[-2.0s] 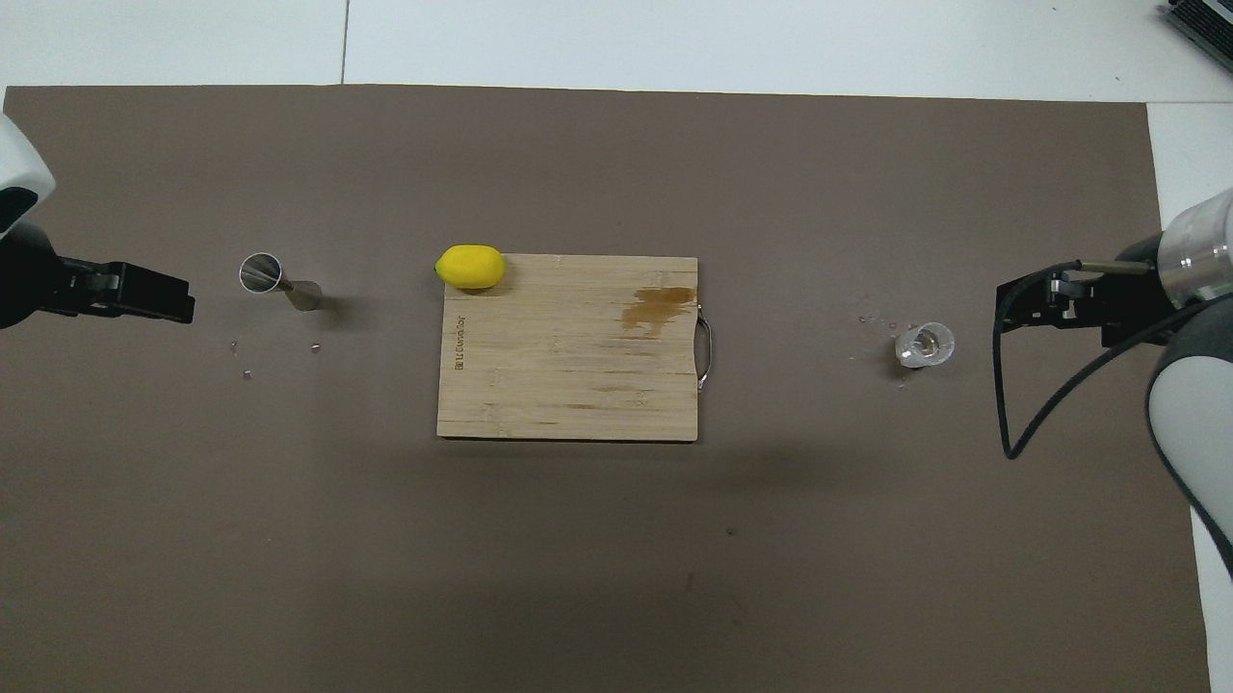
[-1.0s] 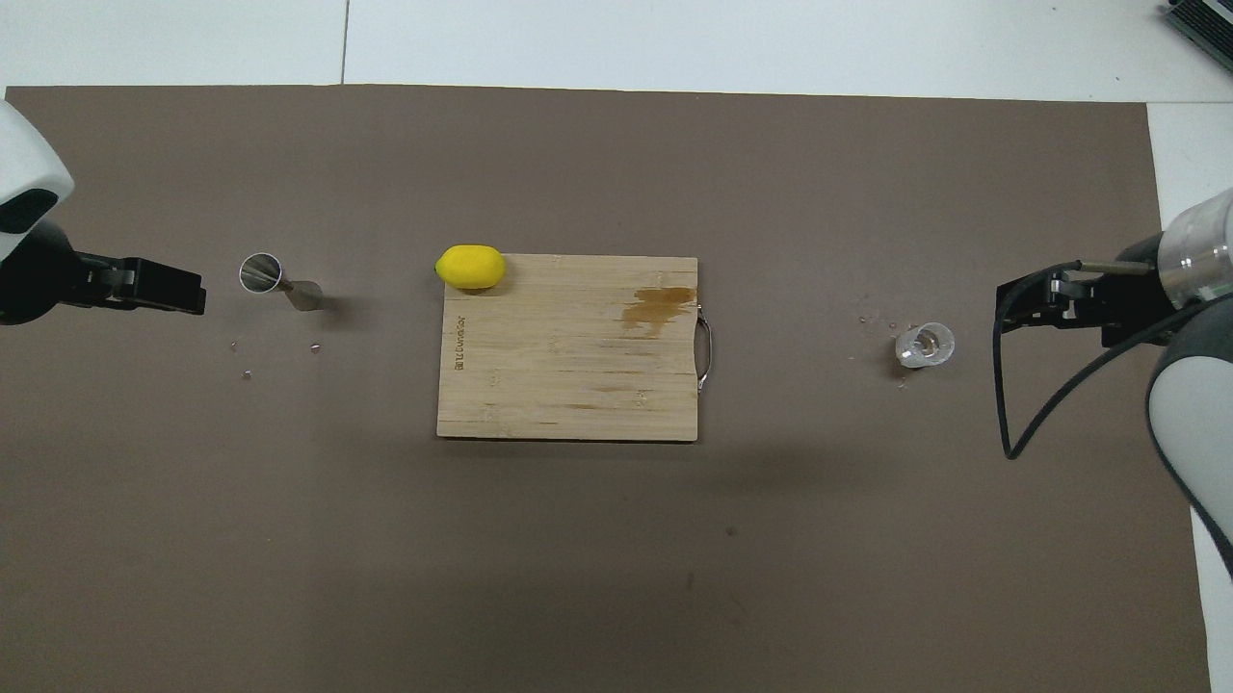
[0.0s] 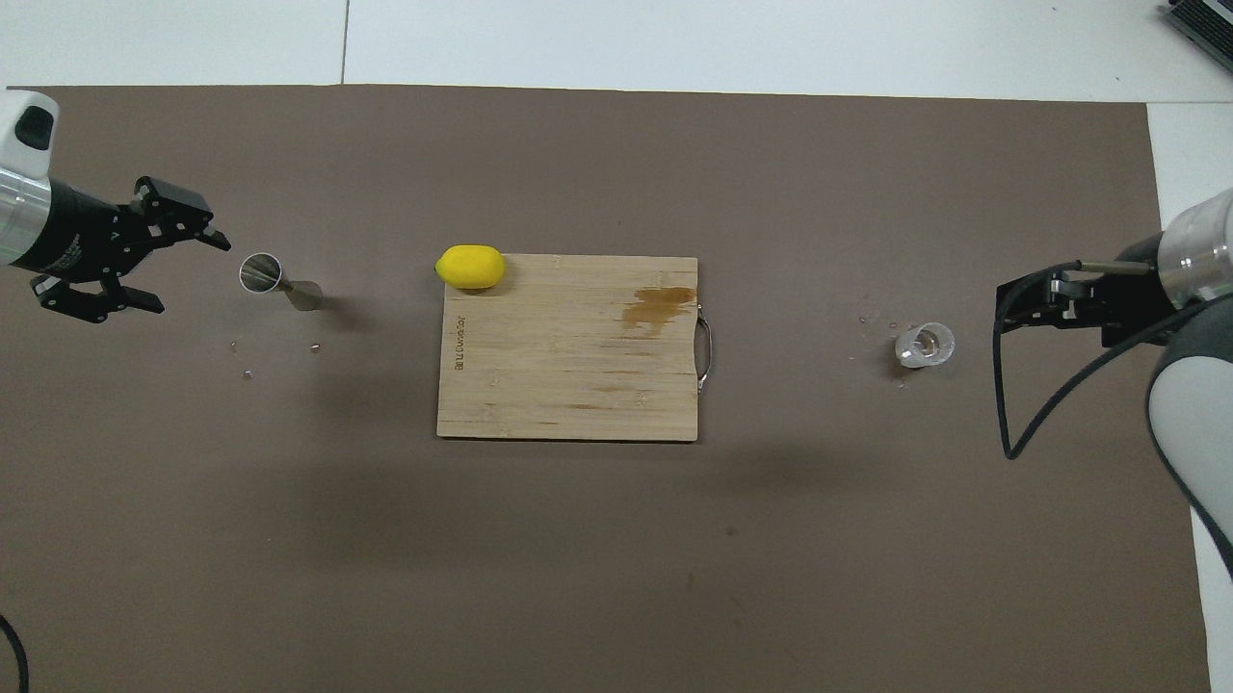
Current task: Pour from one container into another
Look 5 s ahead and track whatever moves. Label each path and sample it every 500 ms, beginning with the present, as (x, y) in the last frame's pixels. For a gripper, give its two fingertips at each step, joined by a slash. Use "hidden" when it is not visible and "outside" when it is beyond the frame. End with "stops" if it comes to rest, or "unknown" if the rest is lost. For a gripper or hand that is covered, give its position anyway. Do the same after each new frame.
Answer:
metal jigger: (279, 281) (279, 281) (279, 281) (279, 281) (279, 281) (279, 281) (280, 281) (286, 275) (338, 260) (494, 263) (616, 281)
robot's left gripper: (214, 233)/(161, 299) (195, 210)/(202, 294) (214, 250)/(237, 324) (218, 259)/(249, 320) (228, 251)/(261, 310) (241, 249)/(273, 305) (256, 260)/(274, 291) (266, 248)/(281, 282) (364, 232)/(375, 270) (530, 231)/(544, 271) (611, 256)/(629, 293)

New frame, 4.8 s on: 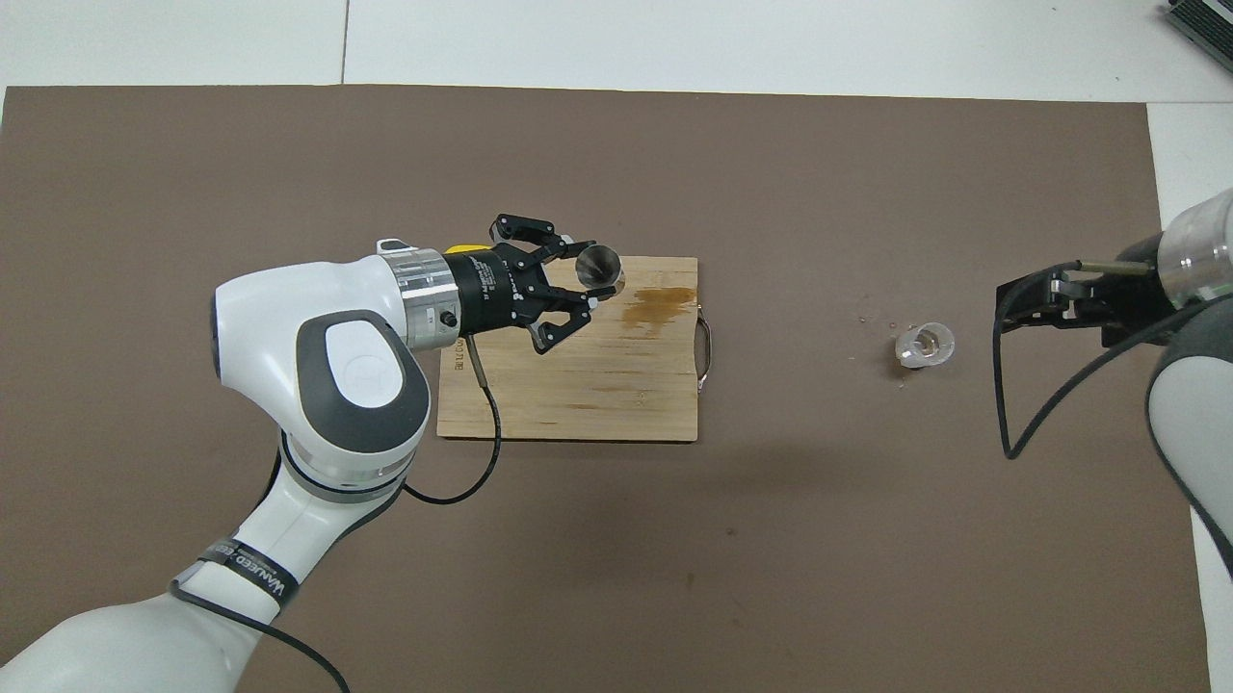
metal jigger: (601, 268) (636, 299) (643, 306) stops
robot's left gripper: (593, 245)/(610, 283) (628, 276)/(647, 311) (633, 282)/(653, 315) (638, 287)/(658, 320) (634, 282)/(664, 329) (638, 254)/(681, 324) (539, 225)/(558, 308) (368, 190)/(367, 277) (285, 162)/(256, 245) (241, 184)/(170, 234) (190, 235)/(92, 245)
robot's right gripper: (1105, 331)/(1004, 318) (1105, 331)/(1004, 318) (1105, 331)/(1004, 318) (1133, 335)/(1032, 319) (1144, 334)/(1044, 316) (1128, 329)/(1038, 292) (1077, 357)/(1014, 297) (1024, 369)/(996, 299) (968, 384)/(954, 316) (960, 396)/(948, 332) (942, 391)/(933, 326)

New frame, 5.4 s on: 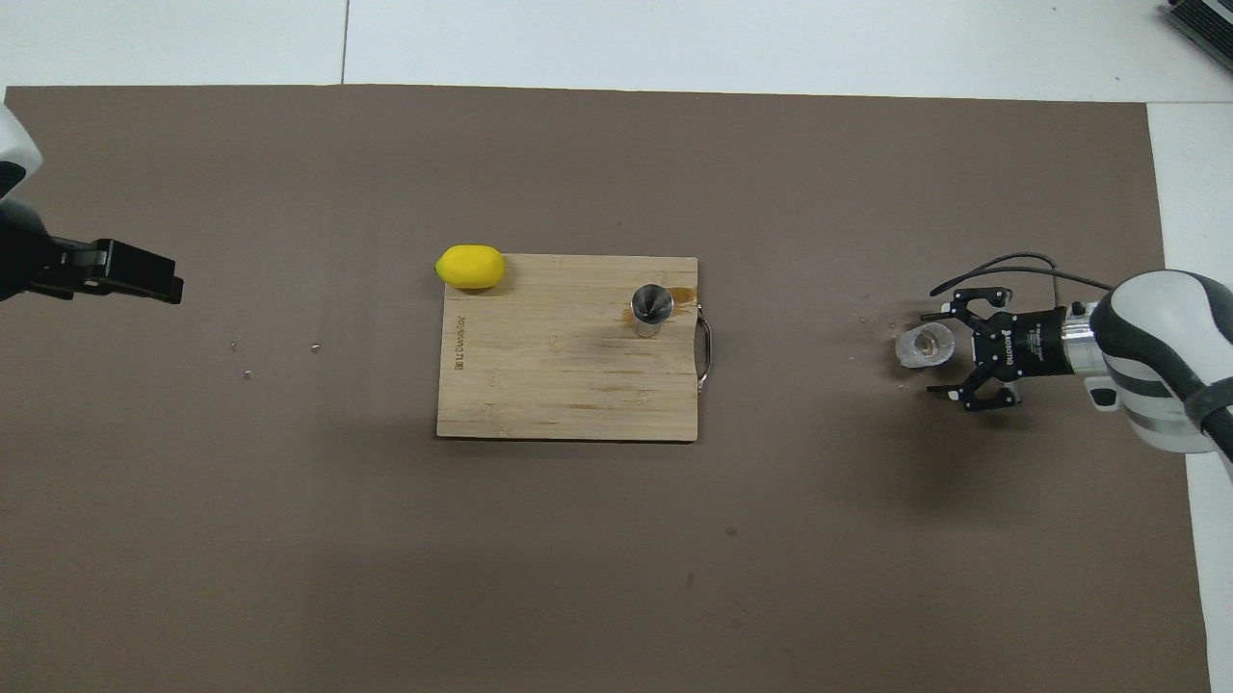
small clear glass: (925, 346) (925, 346) (925, 346) (925, 346) (925, 344) (920, 332) (903, 313) (841, 292) (738, 266) (705, 271) (686, 288)
robot's left gripper: (169, 288)/(66, 285) (134, 325)/(24, 324) (138, 335)/(28, 332) (124, 341)/(12, 338) (139, 344)/(27, 339) (132, 344)/(20, 340) stops
robot's right gripper: (929, 384)/(922, 319) (924, 379)/(919, 316) (919, 376)/(915, 313) (911, 371)/(909, 309) (911, 370)/(909, 311) (907, 352)/(907, 317) (877, 331)/(877, 294) (809, 305)/(809, 266) (734, 294)/(731, 254) (712, 291)/(706, 251) (699, 321)/(687, 283)

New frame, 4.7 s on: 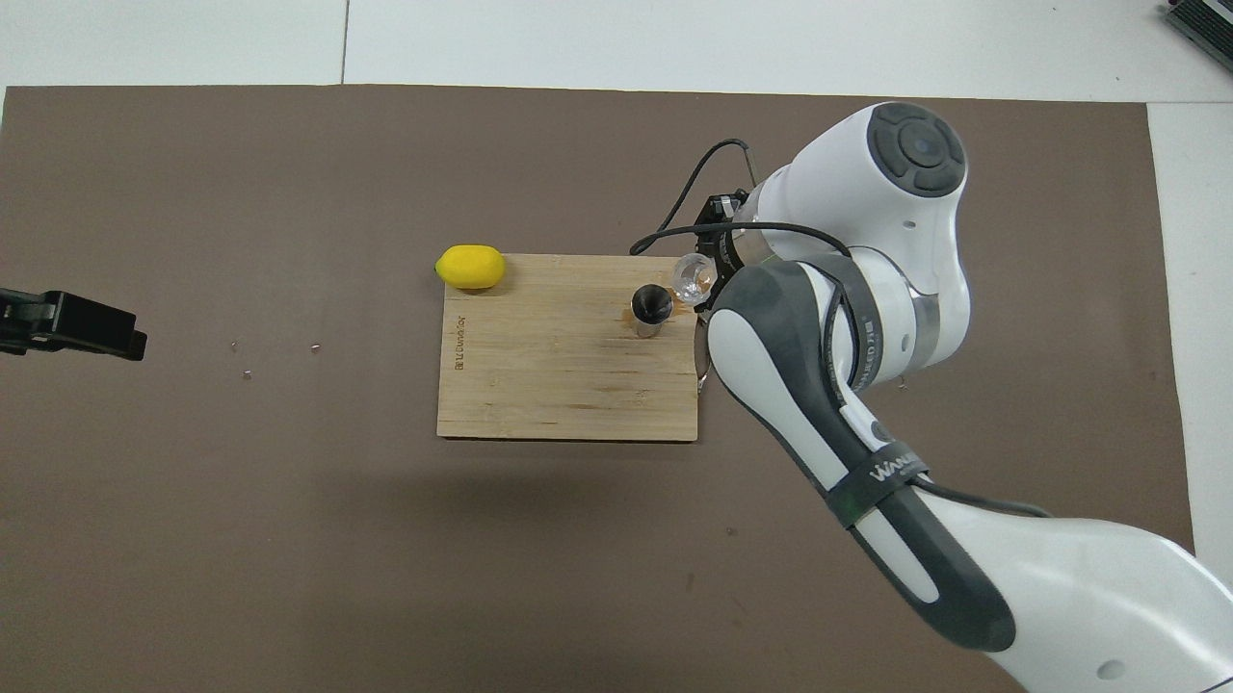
small clear glass: (694, 279) (683, 292) (676, 298) stops
robot's right gripper: (702, 300)/(695, 260) (703, 320)/(690, 282) (696, 323)/(680, 286) (704, 314)/(687, 277) (701, 303)/(684, 266) (695, 291)/(677, 255) (697, 288)/(678, 252) (701, 289)/(682, 253) (701, 290)/(681, 254) (699, 290)/(679, 255) (689, 296)/(670, 259)

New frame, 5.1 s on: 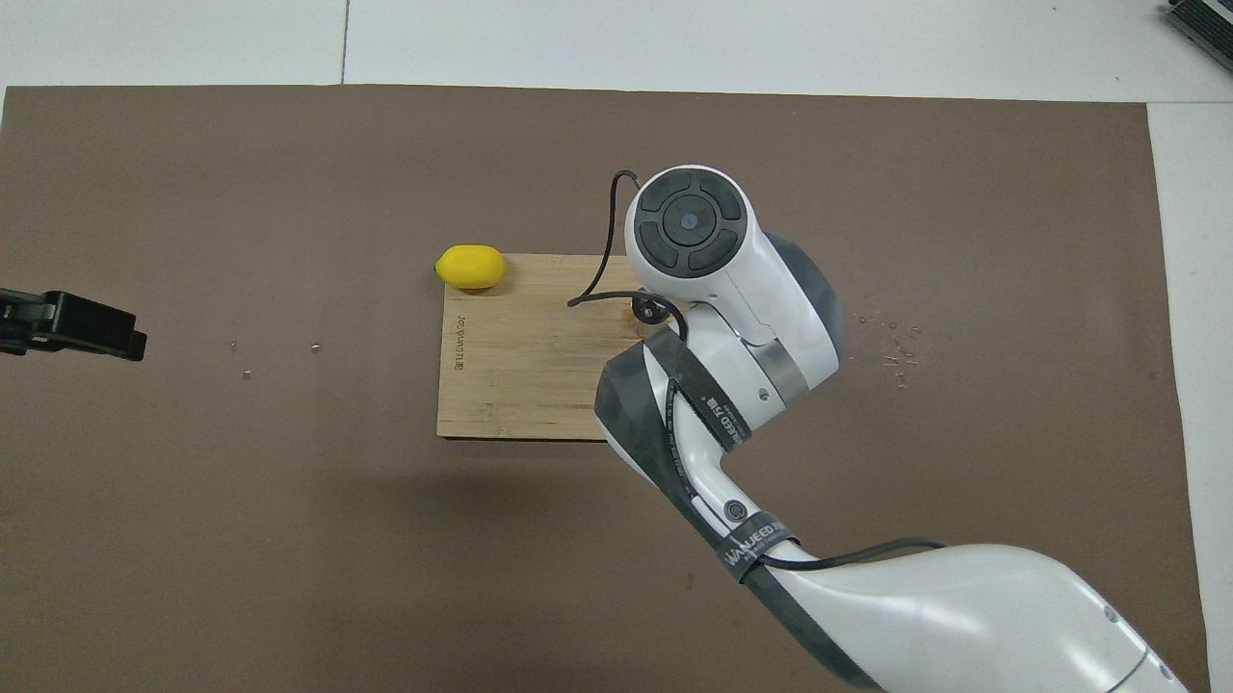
small clear glass: (669, 293) (684, 269) (726, 256) (827, 289) (892, 336) (909, 356) (919, 357) (942, 355) stops
robot's right gripper: (687, 296)/(669, 259) (702, 286)/(689, 247) (726, 281)/(720, 241) (812, 311)/(806, 274) (881, 358)/(875, 321) (892, 376)/(884, 341) (899, 375)/(893, 341) (923, 372)/(918, 337) (951, 380)/(940, 324) (1018, 367)/(993, 299) (996, 362)/(936, 311)

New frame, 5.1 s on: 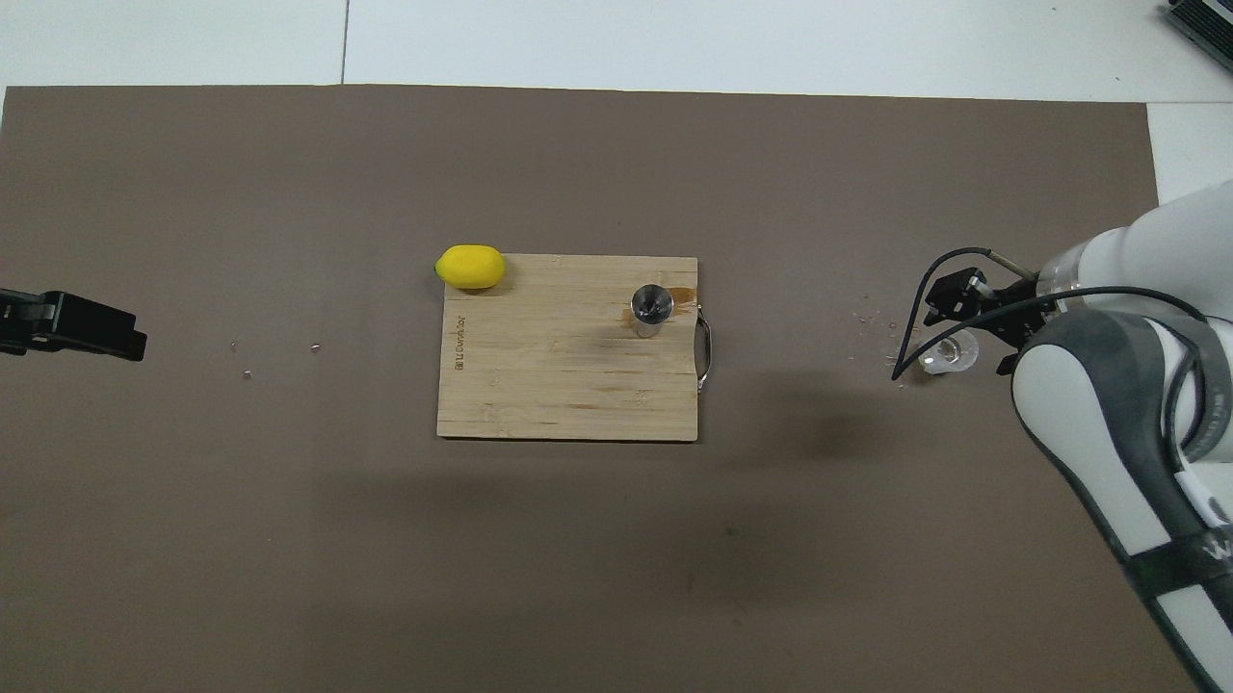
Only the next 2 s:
robot's right gripper: (1000, 360)/(932, 316) (1087, 327)/(996, 295) (1143, 336)/(1039, 311) (1135, 344)/(1032, 327) (1128, 333)/(1025, 323)

